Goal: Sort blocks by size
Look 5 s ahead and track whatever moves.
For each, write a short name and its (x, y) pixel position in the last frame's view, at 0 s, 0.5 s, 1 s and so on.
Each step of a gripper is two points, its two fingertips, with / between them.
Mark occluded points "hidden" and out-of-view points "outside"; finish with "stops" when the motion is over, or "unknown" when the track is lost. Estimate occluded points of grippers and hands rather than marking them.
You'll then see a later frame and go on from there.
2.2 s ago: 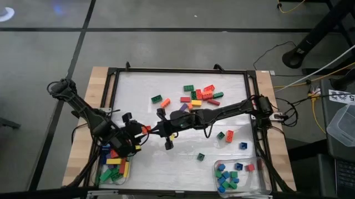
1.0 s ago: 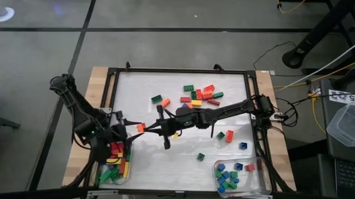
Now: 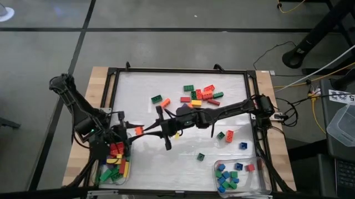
long orange brick: (139, 131) (122, 149) (120, 153) stops
robot's left gripper: (145, 127)/(146, 132) (124, 141)/(124, 147) (123, 141)/(125, 148) (135, 122)/(138, 129) (140, 118)/(142, 125) (140, 118)/(142, 125) (140, 118)/(142, 125) (143, 120)/(145, 127) (158, 117)/(161, 124) (164, 101)/(167, 107) (165, 99)/(168, 105)
robot's right gripper: (143, 133)/(143, 131) (166, 126)/(165, 120) (191, 126)/(190, 120) (196, 153)/(196, 147) (198, 159)/(200, 154) (199, 159)/(201, 154) (200, 158)/(202, 154) (197, 159)/(198, 155) (208, 168)/(208, 163) (227, 186)/(228, 180) (229, 184)/(231, 175)

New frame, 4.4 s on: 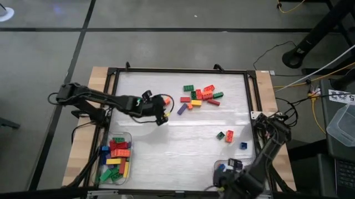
orange brick: (165, 103) hidden hidden hidden hidden (156, 108) (123, 137) (119, 146) stops
robot's left gripper: (162, 103)/(166, 109) (165, 100)/(169, 106) (163, 98)/(167, 103) (165, 99)/(168, 104) (166, 101)/(167, 103) (155, 109)/(156, 111) (123, 136)/(124, 139) (111, 142)/(113, 147) stops
robot's right gripper: (225, 184)/(226, 178) (229, 184)/(231, 176) (228, 183)/(229, 174) (224, 181)/(225, 171) (216, 173)/(216, 163) (202, 139)/(202, 131) (193, 115)/(196, 108) (187, 111)/(191, 104) (187, 108)/(191, 103) (187, 111)/(192, 105) (188, 111)/(193, 106)

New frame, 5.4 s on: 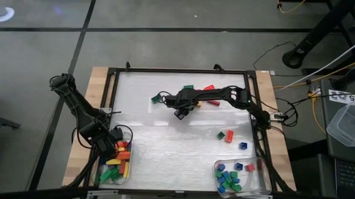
robot's left gripper: (112, 143)/(114, 149) (112, 143)/(114, 149) (115, 143)/(116, 149) (139, 141)/(139, 148) (165, 116)/(166, 123) (170, 105)/(173, 110) (163, 97)/(166, 101) (156, 95)/(160, 99) (156, 98)/(159, 103) (158, 101)/(159, 103) (155, 118)/(155, 120)
robot's right gripper: (187, 110)/(192, 105) (187, 110)/(192, 105) (191, 110)/(193, 108) (194, 127)/(195, 124) (213, 167)/(214, 163) (231, 186)/(231, 179) (229, 184)/(229, 177) (227, 183)/(227, 176) (227, 182)/(227, 176) (221, 177)/(221, 170) (208, 158)/(207, 152)

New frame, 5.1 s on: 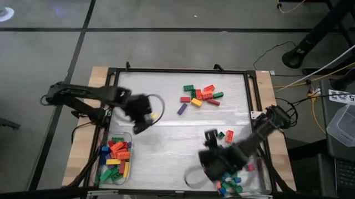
yellow brick: (196, 103) hidden hidden hidden hidden hidden hidden hidden hidden (169, 121) (163, 129)
long yellow brick: (114, 161) (112, 169) (110, 173) stops
robot's left gripper: (148, 124)/(148, 127) (120, 148)/(121, 153) (115, 147)/(117, 153) (115, 147)/(117, 153) (116, 146)/(118, 152) (116, 146)/(118, 152) (116, 146)/(118, 152) (116, 146)/(118, 152) (124, 141)/(125, 147) (143, 131)/(144, 138) (153, 127)/(155, 133)
robot's right gripper: (205, 150)/(204, 144) (194, 116)/(195, 110) (191, 110)/(193, 105) (197, 105)/(200, 101) (198, 106)/(200, 103) (196, 109)/(198, 106) (195, 110)/(196, 106) (194, 111)/(198, 104) (195, 113)/(196, 110) (176, 124)/(176, 121) (165, 134)/(163, 129)

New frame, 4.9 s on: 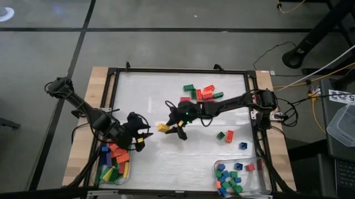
yellow brick: (163, 128) (162, 131) (163, 131) (163, 132) (164, 134) (164, 134) (162, 133) (161, 131) (149, 138) (140, 141) (131, 143)
robot's left gripper: (151, 127)/(153, 133) (158, 128)/(159, 134) (160, 130)/(161, 136) (159, 130)/(161, 136) (160, 128)/(162, 134) (161, 129)/(162, 135) (160, 131)/(162, 137) (162, 129)/(163, 133) (155, 134)/(156, 138) (120, 149)/(121, 154) (127, 140)/(128, 149)
robot's right gripper: (165, 132)/(164, 128) (164, 136)/(163, 131) (165, 136)/(163, 131) (166, 137)/(165, 132) (166, 140)/(164, 135) (166, 137)/(164, 133) (164, 137)/(163, 132) (163, 137)/(161, 131) (164, 139)/(162, 131) (176, 139)/(174, 132) (183, 123)/(182, 116)

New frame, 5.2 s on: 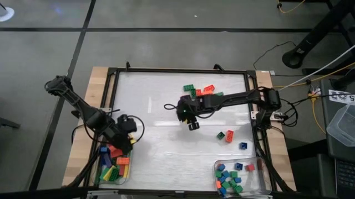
purple brick: hidden hidden hidden hidden (169, 121) (154, 122) (149, 124) hidden hidden (126, 146) hidden
robot's left gripper: (137, 132)/(138, 141) (145, 119)/(149, 127) (145, 118)/(149, 127) (145, 119)/(149, 127) (149, 122)/(153, 130) (149, 125)/(154, 129) (149, 122)/(155, 126) (151, 122)/(154, 125) (151, 124)/(152, 125) (123, 145)/(124, 147) (118, 144)/(120, 149)
robot's right gripper: (184, 119)/(182, 112) (182, 113)/(180, 107) (182, 112)/(179, 106) (184, 121)/(182, 115) (179, 123)/(178, 120) (158, 124)/(157, 120) (155, 125)/(154, 120) (153, 125)/(152, 120) (153, 125)/(152, 121) (156, 125)/(155, 121) (159, 122)/(158, 113)

